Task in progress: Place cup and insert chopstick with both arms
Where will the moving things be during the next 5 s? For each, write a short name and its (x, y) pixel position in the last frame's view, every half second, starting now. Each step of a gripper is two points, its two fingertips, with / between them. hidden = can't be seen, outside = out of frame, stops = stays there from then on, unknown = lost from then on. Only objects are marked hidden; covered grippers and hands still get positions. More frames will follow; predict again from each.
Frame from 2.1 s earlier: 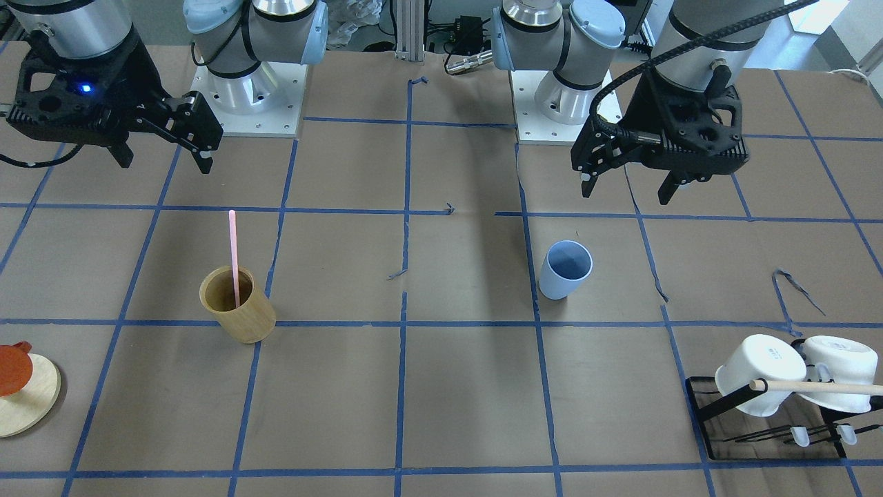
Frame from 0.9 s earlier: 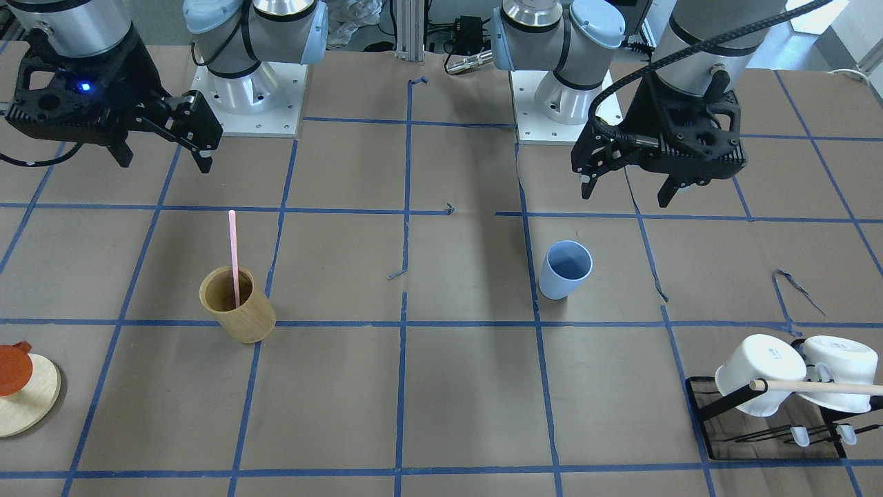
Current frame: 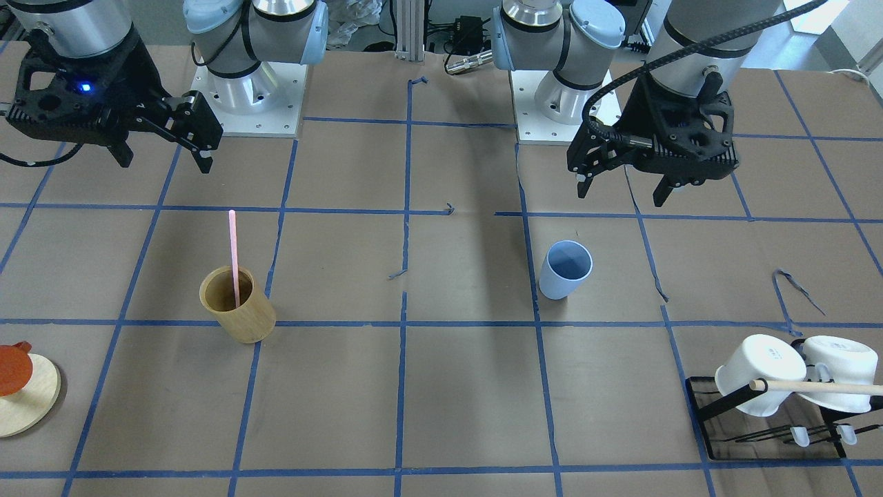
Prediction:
light blue cup: (566, 269) (566, 269) (566, 269) (565, 269) (565, 269) (564, 269) (533, 278) (495, 287) (457, 298) (413, 311) (408, 315)
robot's left gripper: (653, 201)/(584, 194) (647, 207)/(580, 198) (630, 232)/(574, 216) (620, 249)/(569, 238) (624, 260)/(577, 258) (606, 266)/(574, 265) (591, 271)/(588, 271) (548, 279)/(545, 280) (476, 294)/(473, 294) (437, 305)/(434, 305) (427, 306)/(424, 306)
robot's right gripper: (206, 169)/(132, 163) (206, 169)/(132, 162) (219, 166)/(150, 159) (228, 224)/(169, 209) (244, 249)/(190, 232) (250, 244)/(198, 224) (245, 242)/(210, 228) (243, 239)/(219, 229) (241, 239)/(222, 231) (239, 237)/(226, 232) (239, 236)/(234, 234)

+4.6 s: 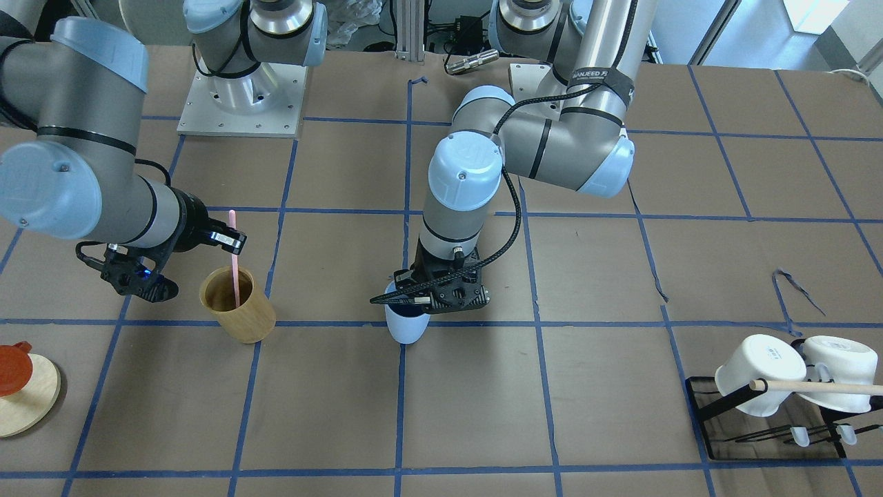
pink chopstick: (236, 273) (232, 272) (227, 271) (224, 256) (221, 235) (249, 228) (319, 237) (383, 247) (409, 266) (419, 274) (422, 278)
robot's left gripper: (433, 305)/(430, 305) (427, 306)/(424, 306) (436, 304)/(417, 307) (457, 300)/(409, 304) (506, 292)/(449, 293) (592, 276)/(528, 272) (634, 249)/(563, 247) (625, 215)/(556, 211) (626, 204)/(558, 199) stops
robot's right gripper: (239, 237)/(227, 232) (239, 236)/(234, 234) (233, 236)/(229, 234) (221, 222)/(217, 220) (221, 201)/(216, 199) (232, 174)/(227, 172) (308, 174)/(304, 172) (396, 212)/(392, 208) (425, 232)/(422, 228) stops

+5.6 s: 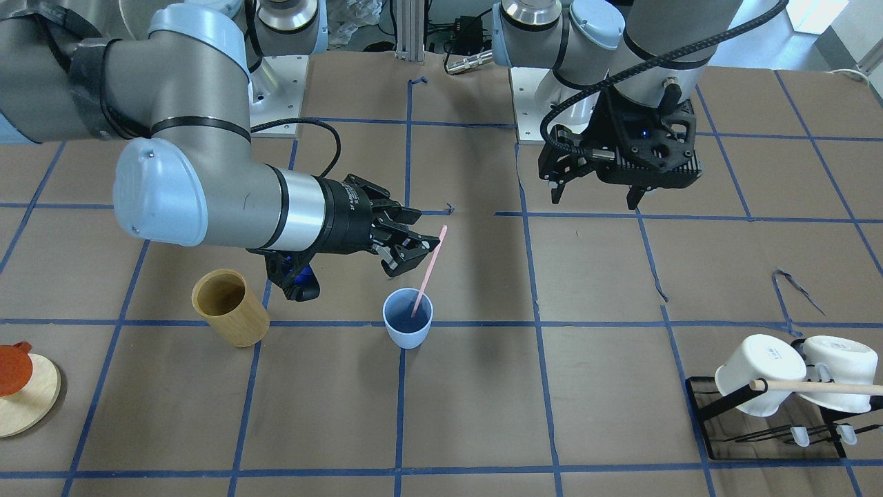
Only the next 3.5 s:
robot's right gripper: (433, 242)/(418, 220) (399, 260)/(368, 210) (308, 239)/(262, 205) (232, 195)/(163, 181) (211, 181)/(134, 172) (224, 166)/(150, 158) stops

